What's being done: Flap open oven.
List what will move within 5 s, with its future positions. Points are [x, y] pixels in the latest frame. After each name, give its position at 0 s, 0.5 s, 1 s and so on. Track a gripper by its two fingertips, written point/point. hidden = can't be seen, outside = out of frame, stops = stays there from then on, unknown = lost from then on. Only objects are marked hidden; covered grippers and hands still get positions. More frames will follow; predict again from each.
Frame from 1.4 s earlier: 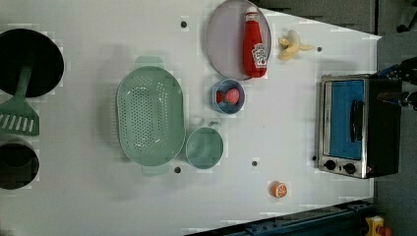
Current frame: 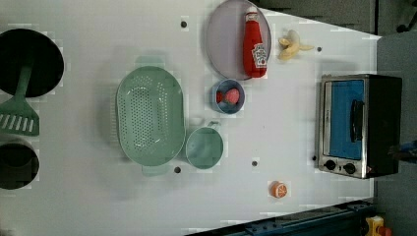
blue toaster oven door: [346, 120] [346, 120] [346, 120] [346, 120] [346, 120] [346, 120] [346, 120] [345, 120] [339, 120] [322, 119] [313, 119]
robot gripper: [388, 153]/[392, 156] [386, 142]/[390, 146] [391, 134]/[394, 138] [373, 129]/[378, 131] [368, 127]/[373, 130] [363, 126]/[368, 128] [359, 125]/[364, 127] [352, 122]/[359, 124] [334, 119]/[341, 121] [302, 121]/[309, 122] [288, 122]/[296, 123]

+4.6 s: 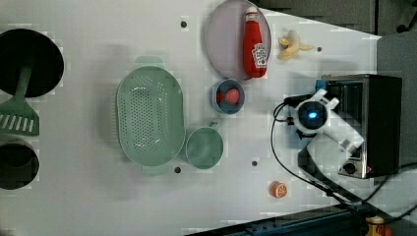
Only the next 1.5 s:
robot gripper: [298, 121]/[306, 123] [288, 121]/[296, 123] [286, 117]/[298, 118] [283, 115]/[297, 117]

